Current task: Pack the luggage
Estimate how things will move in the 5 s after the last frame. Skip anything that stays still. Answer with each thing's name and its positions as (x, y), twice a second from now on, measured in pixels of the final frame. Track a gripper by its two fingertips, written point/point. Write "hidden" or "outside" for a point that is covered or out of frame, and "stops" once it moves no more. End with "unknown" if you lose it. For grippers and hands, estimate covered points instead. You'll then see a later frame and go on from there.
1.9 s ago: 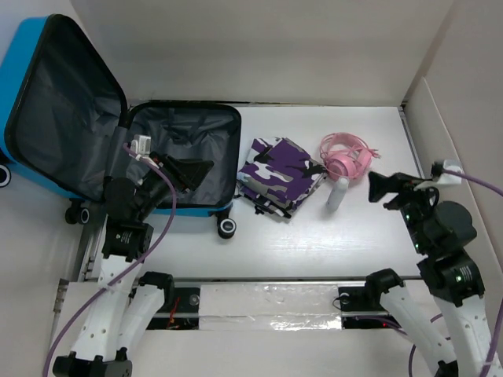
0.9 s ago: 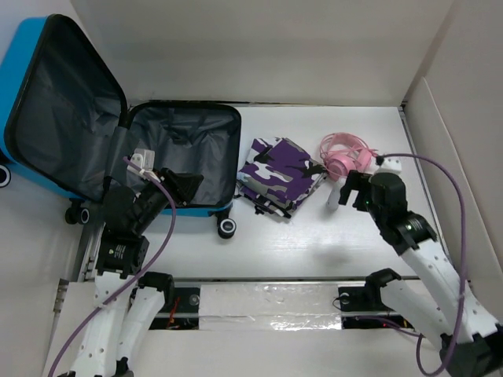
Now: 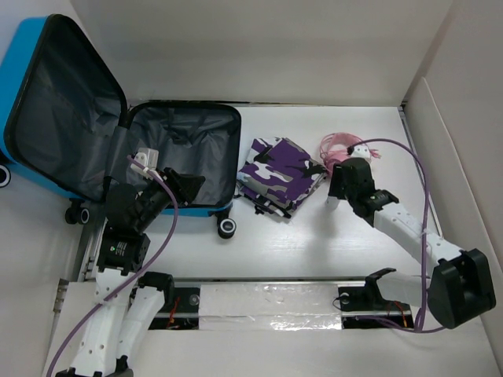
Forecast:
small white bottle: (336, 193) (263, 163) hidden hidden (191, 177) (191, 182) (192, 184) (192, 184) (192, 184) (192, 184) hidden
pink headphones: (346, 157) (346, 157) (346, 157) (346, 157) (346, 157) (345, 157) (345, 157) (346, 155) (340, 141) (221, 140) (204, 152)
robot's left gripper: (194, 174)/(203, 176) (191, 175)/(201, 176) (188, 175)/(198, 175) (187, 174)/(197, 174) (190, 174)/(195, 174) (192, 175)/(198, 175) (193, 175)/(199, 175) (193, 175)/(199, 175) (193, 175)/(199, 175) (188, 174)/(192, 174) (187, 174)/(191, 173)
robot's right gripper: (333, 184)/(346, 186) (265, 155)/(277, 150) (192, 174)/(201, 167) (190, 157)/(210, 149) (308, 103)/(309, 103) (374, 145)/(396, 157) (358, 148)/(380, 159) (357, 157)/(371, 167) (370, 139)/(378, 144) (238, 134)/(247, 133) (203, 151)/(211, 149)

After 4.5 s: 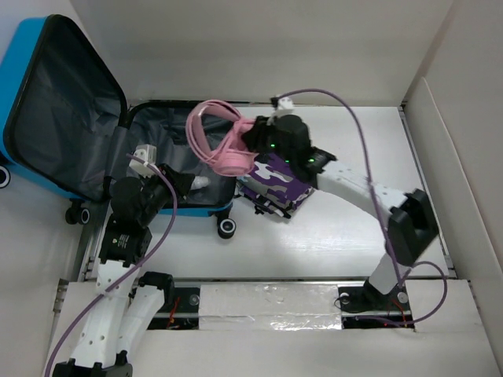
pink headphones: (222, 139) (205, 151) (188, 164) (178, 171) stops
folded purple camouflage garment: (281, 177) (281, 177) (281, 177) (281, 177) (281, 177) (282, 177) (301, 179) (306, 179) (291, 185) (284, 186) (280, 185)
robot's left gripper: (188, 174)/(193, 174) (187, 174)/(191, 173) (187, 174)/(191, 173) (189, 174)/(191, 174) (194, 172)/(196, 172) (196, 172)/(199, 172) (221, 148)/(223, 149) (283, 180)/(294, 182) (264, 177)/(278, 177) (248, 183)/(261, 183) (250, 186)/(262, 186)
robot's right gripper: (245, 133)/(254, 133) (204, 150)/(212, 149) (189, 148)/(210, 143) (318, 104)/(318, 104) (310, 152)/(324, 156) (308, 161)/(308, 161) (337, 174)/(341, 179) (334, 171)/(344, 183) (311, 181)/(324, 190) (309, 188)/(323, 197) (301, 186)/(309, 191)

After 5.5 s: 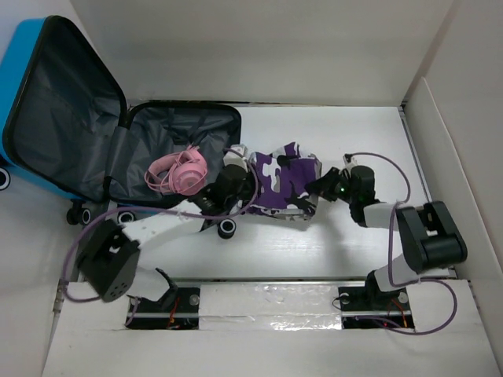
blue hard-shell suitcase: (118, 131) (118, 131) (118, 131) (118, 131) (118, 131) (118, 131) (118, 131) (118, 131) (117, 132) (117, 133) (135, 131)
folded purple camouflage garment: (281, 182) (317, 141) (193, 87) (193, 106) (194, 124) (195, 135) stops
robot's left gripper: (249, 182)/(260, 182) (230, 159)/(240, 159) (193, 162)/(203, 160) (180, 160)/(189, 157) (187, 163)/(198, 159) (189, 132)/(192, 130) (96, 183)/(104, 173) (57, 195)/(72, 177) (43, 181)/(58, 164) (35, 188)/(47, 175) (74, 159)/(76, 156)
robot's right gripper: (306, 184)/(307, 185) (320, 130)/(321, 130) (208, 70)/(208, 70) (202, 122)/(203, 122) (223, 124)/(233, 129) (262, 122)/(262, 122) (298, 163)/(298, 163) (298, 162)/(298, 162) (294, 166)/(294, 166) (291, 168)/(291, 168) (287, 171)/(287, 171)

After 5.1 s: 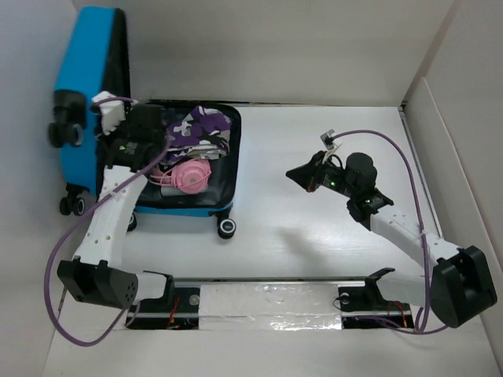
blue hard-shell suitcase: (140, 130) (156, 141) (169, 152) (169, 152) (169, 152) (169, 153) (170, 153) (170, 153) (171, 152) (172, 152) (219, 158)
robot's left gripper: (99, 152)/(102, 150) (179, 178)/(204, 177) (242, 201)/(251, 212) (153, 98)/(160, 94) (81, 122)/(94, 111) (89, 128)/(103, 118) (178, 113)/(194, 107) (112, 119)/(127, 108) (83, 148)/(98, 134) (89, 144)/(102, 130) (127, 149)/(140, 136)
robot's right gripper: (286, 172)/(286, 172) (283, 174)/(283, 174) (284, 173)/(284, 173) (282, 174)/(282, 174) (277, 177)/(277, 177) (275, 178)/(278, 177) (307, 160)/(313, 160) (285, 171)/(300, 166) (214, 201)/(230, 183) (214, 198)/(228, 190) (290, 171)/(305, 167)

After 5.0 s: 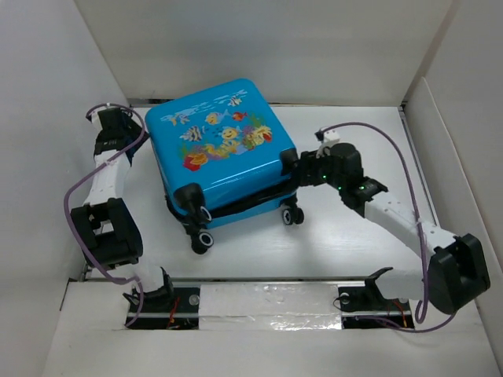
blue hard-shell suitcase: (222, 159) (260, 149) (260, 149) (260, 149) (267, 152) (287, 159) (287, 161) (286, 163) (285, 163) (266, 165) (261, 166)
robot's left gripper: (130, 149)/(143, 136) (136, 139)/(150, 126) (154, 124)/(167, 112) (192, 106)/(205, 97) (193, 138)/(205, 128) (207, 185)/(225, 177) (194, 179)/(214, 168) (186, 103)/(201, 89) (214, 113)/(227, 105) (197, 149)/(209, 138) (186, 106)/(196, 99)
robot's right gripper: (295, 169)/(310, 166) (335, 147)/(353, 151) (361, 160)/(361, 160) (341, 184)/(343, 185) (337, 159)/(339, 160) (337, 121)/(349, 123) (345, 109)/(364, 115) (378, 173)/(378, 173) (358, 187)/(362, 190) (338, 154)/(343, 155) (332, 144)/(343, 148)

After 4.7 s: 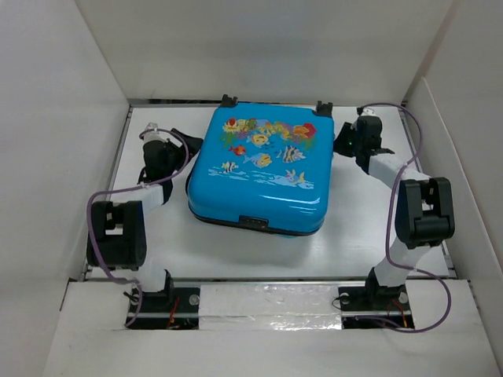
blue hard-shell suitcase: (262, 167) (260, 166) (257, 165) (253, 166) (248, 166) (245, 167) (245, 167) (245, 166) (248, 154) stops
robot's left gripper: (190, 152)/(202, 140) (238, 121)/(240, 121) (308, 240)/(309, 242) (247, 252)/(257, 251) (224, 251)/(235, 243) (224, 221)/(230, 217) (230, 232)/(237, 229) (224, 232)/(232, 227) (217, 205)/(227, 200) (216, 207)/(224, 202) (219, 213)/(228, 207)
robot's right gripper: (331, 144)/(335, 145) (342, 160)/(343, 161) (320, 197)/(320, 197) (302, 204)/(302, 204) (322, 191)/(322, 191) (323, 171)/(327, 170) (324, 168)/(328, 166) (304, 198)/(306, 195) (297, 202)/(302, 198) (300, 204)/(306, 199) (291, 201)/(297, 196)

